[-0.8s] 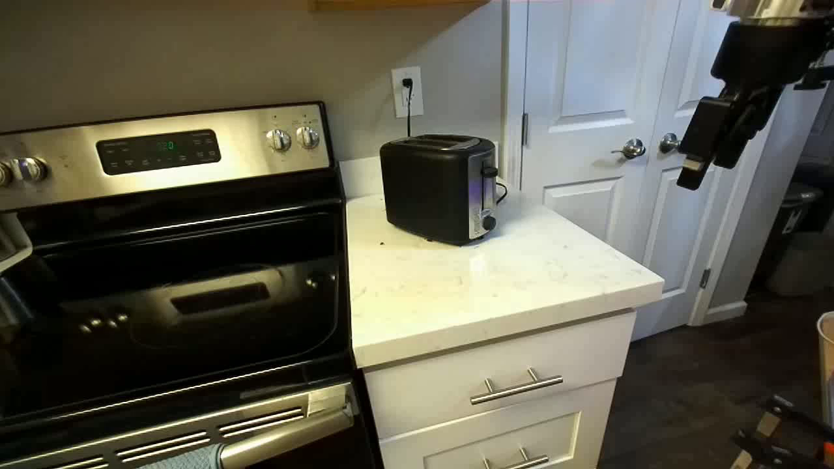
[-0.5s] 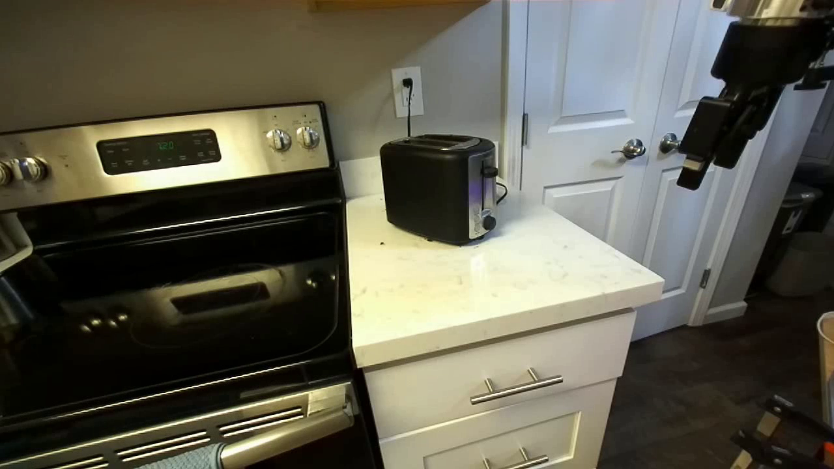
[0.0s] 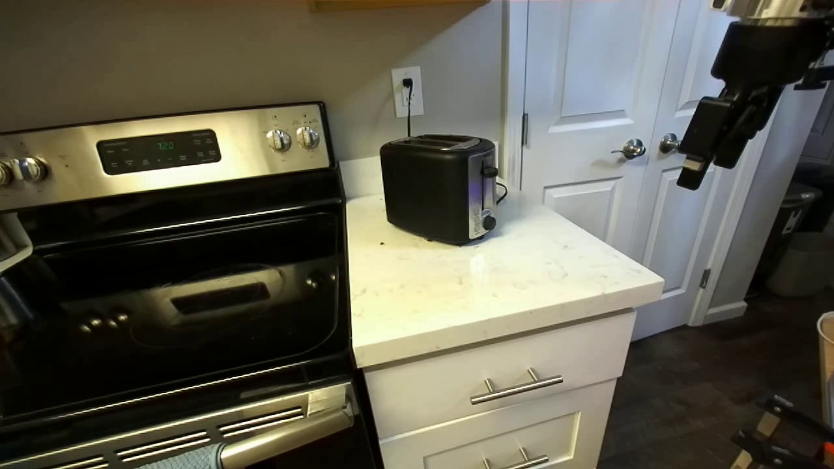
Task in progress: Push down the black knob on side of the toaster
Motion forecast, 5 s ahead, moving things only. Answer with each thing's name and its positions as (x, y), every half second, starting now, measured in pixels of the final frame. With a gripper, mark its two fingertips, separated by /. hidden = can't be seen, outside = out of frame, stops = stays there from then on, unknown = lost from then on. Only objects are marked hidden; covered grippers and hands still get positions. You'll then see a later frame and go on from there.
black toaster lever knob: (490, 171) (490, 171) (490, 171) (490, 171) (490, 171) (490, 171) (490, 171) (490, 171) (489, 176) (487, 188) (486, 202)
gripper: (723, 166)/(688, 186) (712, 160)/(676, 178) (642, 116)/(606, 120) (574, 99)/(544, 96) (526, 120)/(513, 119) (494, 141)/(494, 141) (489, 162)/(489, 162) (489, 165)/(489, 165) (485, 172)/(485, 172) (484, 178)/(483, 178) (481, 199)/(481, 199)

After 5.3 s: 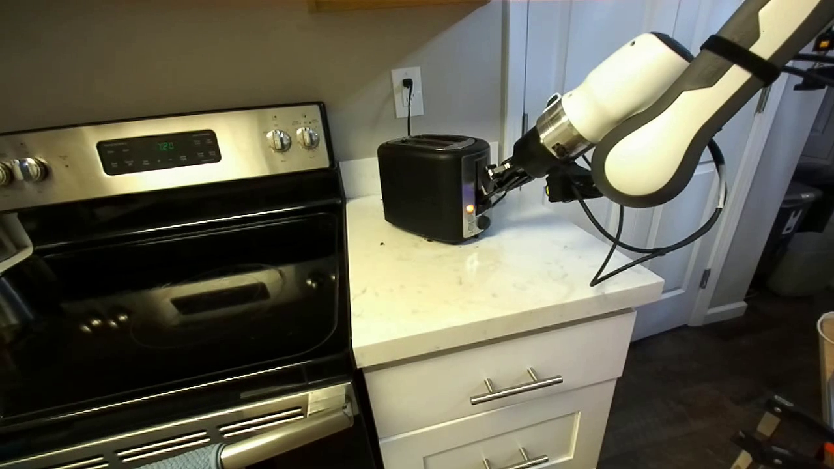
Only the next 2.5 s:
gripper: (479, 199)/(479, 199) (479, 201)/(479, 201) (479, 200)/(479, 200) (502, 197)/(502, 197) (542, 168)/(542, 168) (555, 164)/(554, 164)

